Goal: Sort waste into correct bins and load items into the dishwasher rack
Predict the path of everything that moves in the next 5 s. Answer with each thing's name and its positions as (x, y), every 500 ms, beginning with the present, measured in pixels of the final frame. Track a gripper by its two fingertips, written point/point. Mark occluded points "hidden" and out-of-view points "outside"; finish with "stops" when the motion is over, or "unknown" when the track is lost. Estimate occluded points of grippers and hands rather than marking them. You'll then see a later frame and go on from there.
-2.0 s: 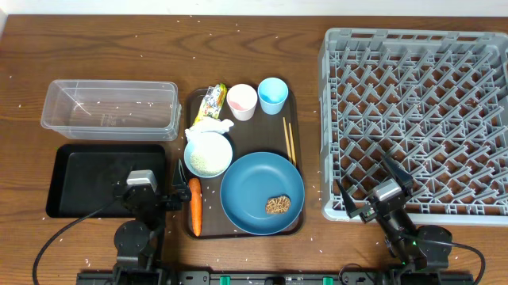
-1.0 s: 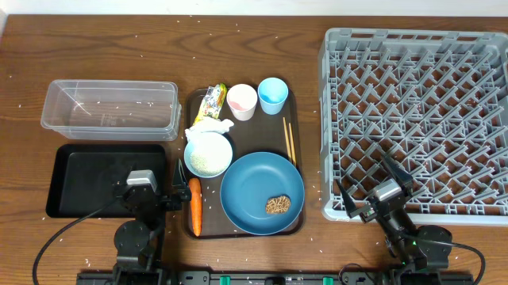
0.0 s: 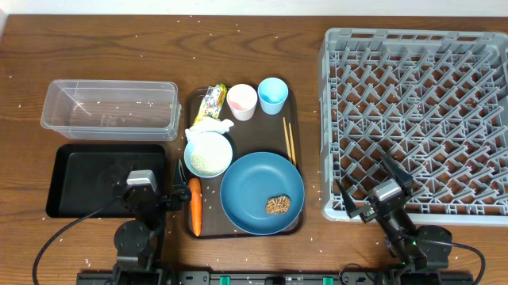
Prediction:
pink cup: (242, 101) (242, 101) (242, 101) (242, 101) (242, 101) hidden hidden hidden hidden (279, 114) (288, 124)
robot's left gripper: (138, 163)/(180, 161) (162, 156)/(201, 165) (173, 129)/(212, 136) (187, 105)/(224, 104) (222, 101)/(255, 109) (236, 96)/(259, 106) (244, 101)/(259, 113) (250, 114)/(251, 115) (240, 109)/(241, 110) (269, 114)/(269, 115) (292, 141)/(292, 142)
robot's right gripper: (338, 180)/(377, 157) (341, 178)/(382, 155) (352, 165)/(395, 145) (349, 146)/(387, 133) (359, 145)/(399, 150) (363, 151)/(404, 162) (364, 151)/(404, 164) (364, 152)/(404, 165) (364, 151)/(404, 164) (337, 127)/(364, 119) (326, 152)/(326, 118)

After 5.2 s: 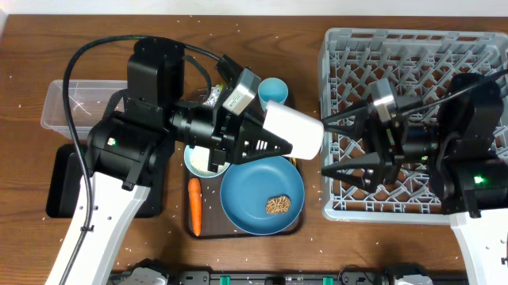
pink cup: (293, 131) (291, 127) (290, 123) (302, 123) (365, 136) (428, 149) (476, 160) (468, 166) (464, 170) hidden hidden
robot's left gripper: (291, 147)/(291, 148) (291, 148)/(291, 149) (291, 146)/(291, 147) (295, 127)/(288, 162) (280, 112)/(276, 146) (280, 113)/(276, 147) (280, 113)/(276, 147) (278, 109)/(278, 140) (248, 68)/(274, 81) (245, 79)/(270, 84) (256, 95)/(257, 95)
robot's right gripper: (324, 168)/(317, 128) (315, 167)/(309, 127) (297, 153)/(297, 124) (302, 138)/(307, 117) (390, 128)/(409, 132) (488, 166)/(503, 185) (476, 157)/(485, 177) (470, 150)/(482, 180) (431, 123)/(452, 141) (409, 144)/(435, 162) (410, 145)/(437, 163)

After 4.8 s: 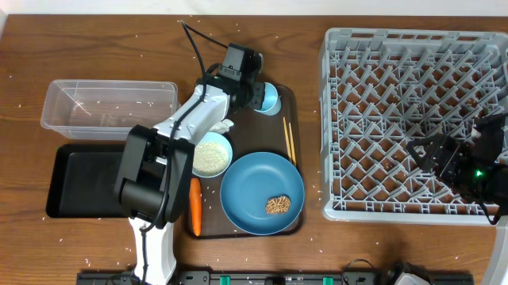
light blue cup: (267, 99) (265, 97) (288, 107) (304, 127) (315, 136) (326, 132) (337, 118) (423, 129) (493, 151) (506, 157) (506, 166)
robot's left gripper: (251, 92)/(262, 94) (255, 94)/(255, 94) (284, 102)/(285, 102) (298, 121)/(298, 122) (315, 136)/(315, 136) (318, 122)/(319, 126) (293, 91)/(303, 108) (270, 90)/(282, 101) (265, 97)/(279, 107) (262, 100)/(277, 110) (261, 100)/(277, 110)
robot's right gripper: (410, 145)/(437, 162) (408, 146)/(437, 161) (366, 159)/(381, 138) (346, 176)/(346, 128) (335, 163)/(333, 122) (322, 151)/(322, 124) (331, 133)/(342, 118) (426, 134)/(443, 143) outside outside outside

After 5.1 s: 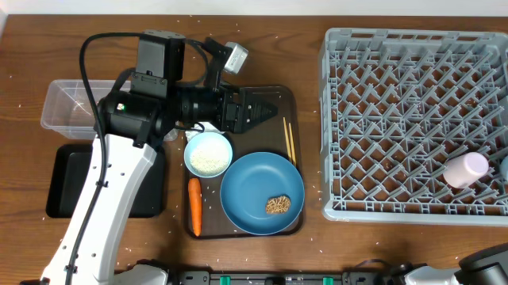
light blue cup: (506, 168) (497, 180) (497, 177) hidden hidden hidden hidden hidden hidden hidden hidden
yellow snack wrapper: hidden hidden (210, 105) (210, 105) (210, 105) (210, 105) (204, 105) (173, 110) (141, 114) (146, 118) (137, 118)
crumpled white napkin: (209, 127) (209, 127) hidden (209, 127) (209, 127) (209, 127) (209, 130) (210, 146) (211, 161) stops
robot's left gripper: (261, 100)/(277, 110) (261, 101)/(277, 110) (225, 112)/(249, 119) (192, 137)/(220, 141) (203, 122)/(225, 124) (210, 92)/(230, 95) (222, 94)/(223, 94) (183, 65)/(184, 65) (122, 87)/(132, 78) (136, 97)/(152, 87) (188, 151)/(224, 155)
robot's right gripper: outside outside outside (383, 140)/(414, 149) (362, 146)/(396, 151) (361, 149)/(394, 155) (362, 154)/(394, 160) (362, 155)/(394, 160) (362, 159)/(394, 164) stops

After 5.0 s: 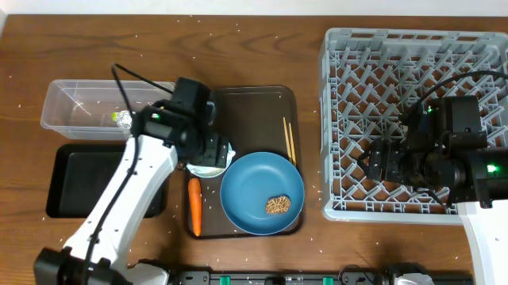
crumpled white napkin: (211, 161) (211, 161) (205, 157) (200, 156) hidden hidden (141, 110) stops
robot's left gripper: (188, 151)/(224, 155) (195, 155)/(219, 160) (205, 162)/(206, 162) (189, 121)/(190, 121) (131, 97)/(156, 95) (160, 110)/(191, 111) (184, 145)/(212, 150) (207, 152)/(233, 159) (222, 148)/(242, 151) (227, 148)/(239, 148) (231, 150)/(232, 150)

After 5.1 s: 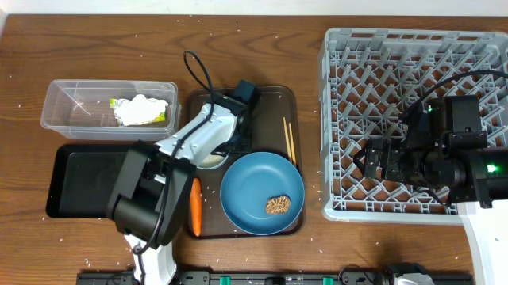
small light blue bowl: (207, 147) (186, 145) (161, 142) (133, 156) (111, 162) (103, 167) (108, 168) (111, 158) (125, 136) (224, 101) (323, 85)
white rice: (208, 151) (187, 148) (163, 146) (130, 161) (113, 182) (110, 198) (116, 201) (115, 199) (113, 197) (103, 194) (103, 194)
robot's left gripper: (231, 150)/(232, 150) (231, 130)/(232, 130) (185, 125)/(186, 124) (143, 132)/(144, 132) (108, 150)/(108, 150) (103, 155)/(102, 155) (107, 157)/(106, 157) (103, 154)/(103, 154) (136, 124)/(136, 124) (241, 102)/(241, 102) (335, 85)/(335, 86)
robot's right gripper: (357, 158)/(399, 166) (357, 159)/(399, 167) (357, 163)/(400, 171) (357, 165)/(400, 173) (358, 165)/(400, 172) (358, 163)/(400, 171) (357, 163)/(400, 171) (358, 163)/(400, 171) (357, 162)/(398, 170) (404, 132)/(443, 154) (434, 132)/(472, 163)

